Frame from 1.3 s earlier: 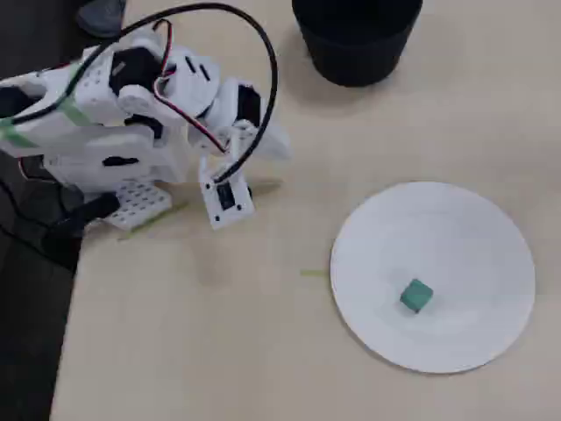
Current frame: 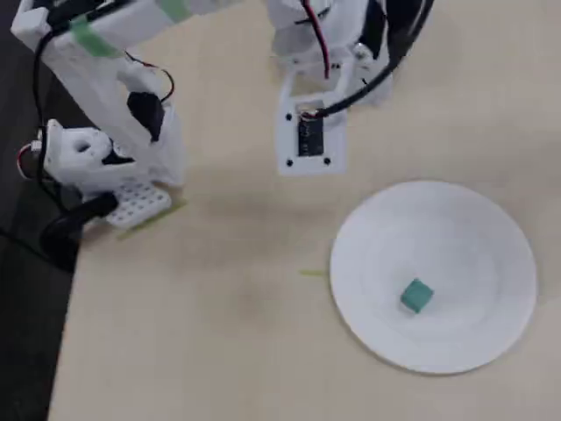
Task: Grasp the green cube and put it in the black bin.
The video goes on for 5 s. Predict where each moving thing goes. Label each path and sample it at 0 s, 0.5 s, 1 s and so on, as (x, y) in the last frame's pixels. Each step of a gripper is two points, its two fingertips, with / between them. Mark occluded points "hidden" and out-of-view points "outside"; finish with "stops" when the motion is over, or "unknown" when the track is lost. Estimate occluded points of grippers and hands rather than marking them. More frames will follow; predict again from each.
green cube: (416, 296) (416, 296) (416, 296) (416, 296) (416, 296) (416, 295) (434, 205) hidden hidden (340, 32) hidden
white robot gripper: (372, 104)/(382, 102) (400, 197)/(424, 210) (398, 264)/(431, 286) (401, 278)/(437, 302) (402, 284)/(440, 308) (403, 286)/(433, 307) (420, 202)/(450, 207) outside outside outside (358, 32)/(366, 25)

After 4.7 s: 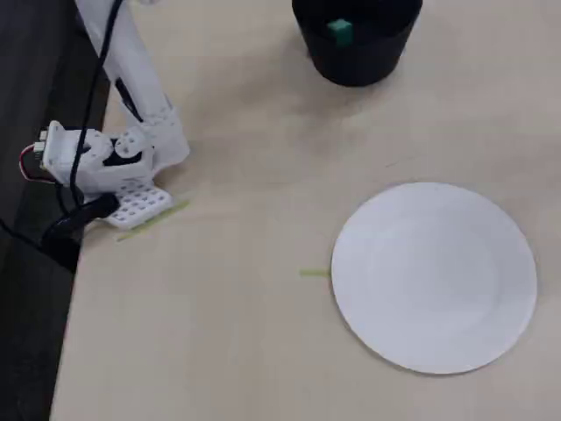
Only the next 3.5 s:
white robot gripper: outside (345, 46)/(353, 40) (295, 112)/(298, 107) (291, 145)/(294, 140) (292, 153)/(294, 148) stops

